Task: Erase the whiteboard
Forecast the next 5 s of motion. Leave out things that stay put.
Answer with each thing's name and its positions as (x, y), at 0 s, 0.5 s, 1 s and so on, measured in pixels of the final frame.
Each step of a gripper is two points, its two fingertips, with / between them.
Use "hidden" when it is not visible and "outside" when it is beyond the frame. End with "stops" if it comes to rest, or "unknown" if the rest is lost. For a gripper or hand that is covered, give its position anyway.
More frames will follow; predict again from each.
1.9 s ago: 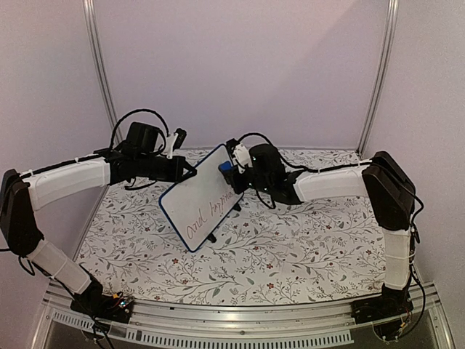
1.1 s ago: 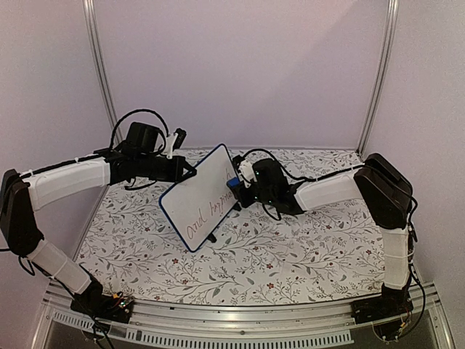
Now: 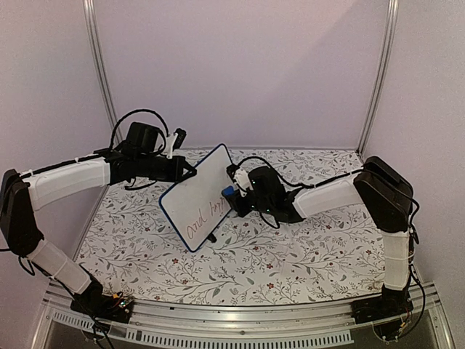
blue eraser: (231, 198) (227, 171) (228, 170) (230, 169) (233, 176) (236, 184) (230, 163) (238, 186) (237, 182) (235, 178) (234, 174)
robot's right gripper: (228, 197)/(232, 195) (224, 172)/(228, 170) (231, 190)/(235, 187) (227, 170)/(232, 167) (232, 178)/(236, 175) (234, 183)/(238, 180) (229, 164)/(233, 161) (236, 186)/(241, 183) (229, 161)/(233, 159) (236, 189)/(240, 187) (232, 175)/(236, 173)

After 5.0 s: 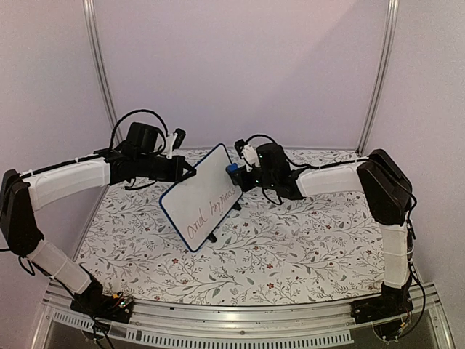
blue eraser: (234, 174) (238, 185) (233, 177) (234, 179) (233, 172) (233, 169) (234, 172) (234, 174) (236, 183) (224, 161) (216, 175)
robot's right gripper: (232, 175)/(236, 173) (235, 185)/(239, 183) (231, 177)/(235, 176) (231, 179)/(235, 177) (233, 185)/(237, 184) (232, 171)/(236, 170) (237, 189)/(241, 188) (231, 171)/(234, 170) (236, 190)/(240, 189) (221, 161)/(225, 160) (210, 179)/(214, 177)

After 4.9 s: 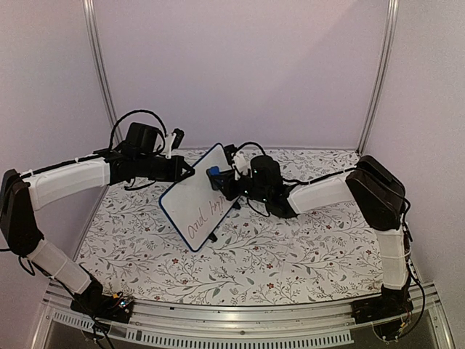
blue eraser: (214, 177) (222, 167) (223, 163) (207, 177) (189, 196) (178, 211) (187, 224) (198, 237) (201, 242) (195, 238) (195, 239)
robot's right gripper: (211, 179)/(215, 177) (219, 168)/(223, 167) (221, 161)/(225, 160) (201, 180)/(205, 178) (182, 201)/(186, 198) (173, 216)/(177, 211) (184, 224)/(188, 219) (197, 237)/(200, 232) (200, 244)/(203, 239) (195, 241)/(198, 236) (191, 236)/(194, 232)

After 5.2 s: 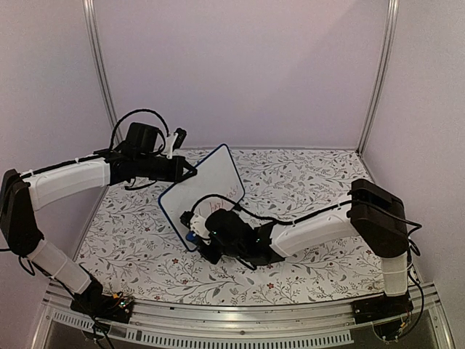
blue eraser: (195, 240) (195, 238) (187, 229) (202, 243) (184, 223) (182, 220) (190, 230) (180, 215) (192, 236) (184, 221) (174, 201)
robot's right gripper: (195, 241)/(198, 236) (195, 239)/(199, 235) (186, 229)/(189, 224) (201, 243)/(205, 239) (183, 222)/(187, 218) (181, 219)/(184, 215) (194, 237)/(197, 232) (175, 210)/(179, 205) (196, 241)/(199, 236) (182, 219)/(186, 214) (171, 199)/(175, 194)

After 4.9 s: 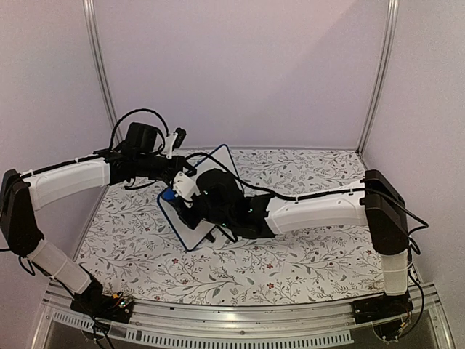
blue eraser: (174, 200) (178, 206) (199, 233) (208, 235) (203, 232) (201, 234) (201, 237) (201, 234) (201, 235) (193, 233) (203, 244)
robot's right gripper: (171, 200)/(176, 195) (176, 207)/(180, 202) (199, 235)/(202, 231) (206, 237)/(209, 233) (200, 233)/(203, 229) (199, 235)/(202, 230) (199, 239)/(202, 235) (196, 231)/(199, 226) (204, 241)/(208, 237) (191, 233)/(194, 228) (203, 247)/(206, 243)

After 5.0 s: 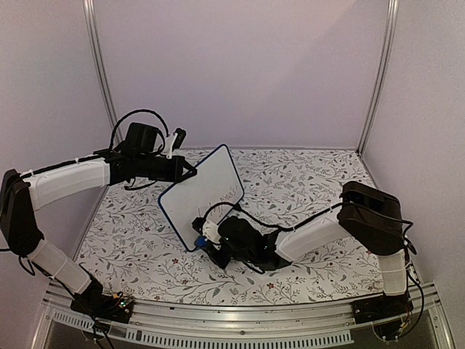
blue eraser: (204, 245) (198, 228) (207, 230) (203, 222) (200, 212) (200, 203) (203, 205) (204, 206) (209, 196) (211, 194) (208, 202)
robot's right gripper: (203, 247)/(206, 243) (197, 228)/(201, 224) (206, 230)/(209, 226) (205, 223)/(208, 219) (200, 212)/(203, 208) (196, 192)/(200, 188) (202, 210)/(206, 206) (202, 208)/(206, 204) (207, 193)/(212, 190) (214, 197)/(218, 193) (205, 204)/(208, 201)

